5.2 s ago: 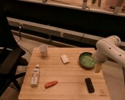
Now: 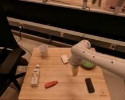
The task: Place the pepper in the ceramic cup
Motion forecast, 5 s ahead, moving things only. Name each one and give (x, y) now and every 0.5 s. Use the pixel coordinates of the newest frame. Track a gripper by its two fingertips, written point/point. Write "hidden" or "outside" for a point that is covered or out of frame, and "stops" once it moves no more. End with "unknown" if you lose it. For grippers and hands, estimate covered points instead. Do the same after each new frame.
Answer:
robot's right gripper: (74, 76)/(69, 62) (70, 77)/(65, 64) (66, 79)/(61, 66) (63, 80)/(58, 67) (61, 81)/(55, 69) (59, 83)/(53, 70) (58, 84)/(52, 72) (58, 84)/(52, 72) stops

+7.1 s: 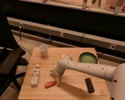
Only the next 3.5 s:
robot's right gripper: (57, 84)/(51, 72) (57, 83)/(51, 72) (57, 83)/(51, 72) (57, 85)/(50, 74) (55, 85)/(50, 77) (53, 82)/(52, 79) (53, 81)/(53, 80) (53, 81)/(53, 80)

